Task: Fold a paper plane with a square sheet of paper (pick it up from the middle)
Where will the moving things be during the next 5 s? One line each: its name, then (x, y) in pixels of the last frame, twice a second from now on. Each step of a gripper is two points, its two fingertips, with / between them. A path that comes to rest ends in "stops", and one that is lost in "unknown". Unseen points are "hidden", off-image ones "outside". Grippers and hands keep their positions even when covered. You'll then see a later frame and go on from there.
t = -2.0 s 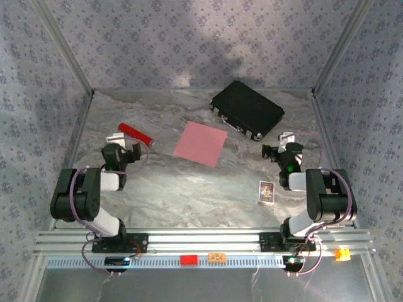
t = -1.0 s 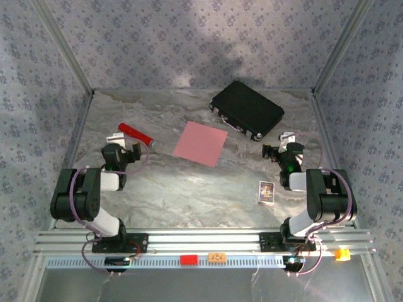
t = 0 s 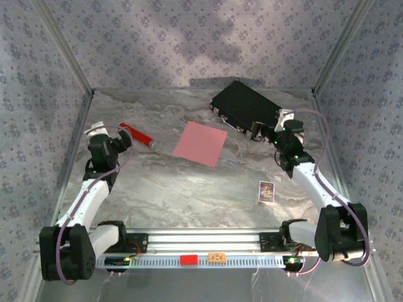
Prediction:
pink square sheet of paper: (200, 144) (200, 144) (200, 144) (200, 145) (198, 165) (198, 172) (198, 178) stops
robot's left gripper: (102, 140)/(123, 130) (125, 156)/(140, 143) (147, 162)/(162, 153) (148, 162)/(164, 154) (146, 165)/(163, 157) (139, 166)/(155, 157) (139, 165)/(155, 156) (149, 168)/(165, 160) (175, 166)/(192, 164) (184, 171)/(202, 171) (185, 174)/(204, 177)
robot's right gripper: (257, 124)/(278, 126) (217, 133)/(235, 137) (196, 135)/(213, 139) (193, 145)/(209, 150) (193, 169)/(209, 168) (195, 178)/(211, 176) (193, 176)/(208, 176) (199, 169)/(217, 168) (234, 163)/(252, 168) (234, 166)/(252, 172) (234, 166)/(251, 173)

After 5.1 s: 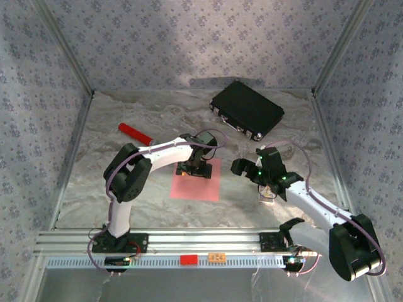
pink square sheet of paper: (196, 179) (196, 179) (196, 179) (196, 179) (198, 178) (200, 177) (207, 167) (219, 165) (219, 170) (219, 176) (218, 178)
robot's left gripper: (185, 175)/(204, 177) (184, 176)/(204, 179) (185, 177)/(204, 179) (185, 177)/(204, 179) (186, 177)/(204, 179) (192, 176)/(201, 177) (203, 165)/(210, 164) (213, 165)/(218, 162) (216, 174)/(221, 170) (215, 178)/(220, 174) (209, 179)/(218, 175)
robot's right gripper: (234, 166)/(251, 174) (233, 167)/(250, 174) (233, 167)/(250, 174) (233, 167)/(250, 174) (233, 167)/(250, 174) (236, 166)/(253, 174) (240, 162)/(256, 172) (239, 155)/(253, 165) (235, 158)/(249, 168) (233, 160)/(247, 169) (233, 160)/(246, 170)

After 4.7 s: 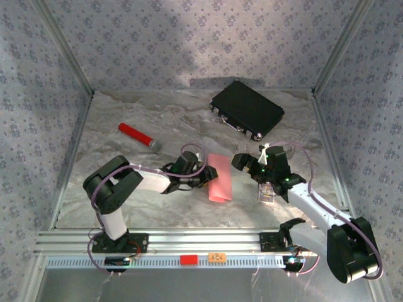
robot's left gripper: (212, 179)/(218, 175) (206, 179)/(216, 175) (199, 179)/(208, 177) (196, 178)/(206, 177) stops
robot's right gripper: (233, 160)/(246, 170) (232, 160)/(246, 170) (232, 162)/(246, 171) (231, 163)/(245, 172) (230, 164)/(244, 173) (230, 164)/(244, 173) (229, 164)/(243, 173) (229, 164)/(243, 173) (229, 164)/(243, 173) (228, 170)/(235, 174) (225, 175)/(227, 176)

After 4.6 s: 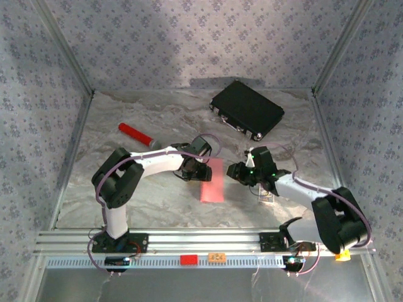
robot's right gripper: (227, 172)/(231, 175) (226, 174)/(228, 175) (224, 175)/(224, 175) (230, 171)/(231, 172) (230, 172)/(231, 173) (228, 172)/(229, 173) (227, 174)/(228, 175) (233, 173)/(234, 173) (220, 176)/(220, 177) (214, 177)/(215, 177) (215, 179)/(216, 179)

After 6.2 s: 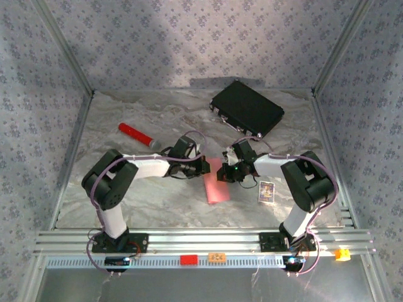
robot's left gripper: (210, 171)/(210, 171) (207, 176)/(207, 176) (206, 169)/(206, 169) (204, 168)/(204, 168) (206, 168)/(206, 168) (204, 166)/(204, 166) (201, 158)/(201, 158) (198, 153)/(198, 153) (208, 165)/(208, 165) (206, 180)/(206, 180) (207, 178)/(207, 178)

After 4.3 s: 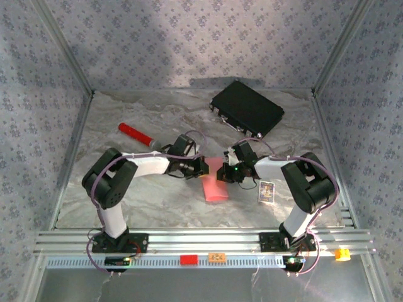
robot's left gripper: (209, 173)/(209, 173) (206, 180)/(206, 180) (209, 183)/(209, 183) (206, 188)/(206, 188) (211, 188)/(211, 188) (206, 195)/(206, 195) (209, 196)/(209, 196) (205, 202)/(205, 202) (206, 187)/(206, 187) (208, 186)/(208, 186) (208, 179)/(208, 179)

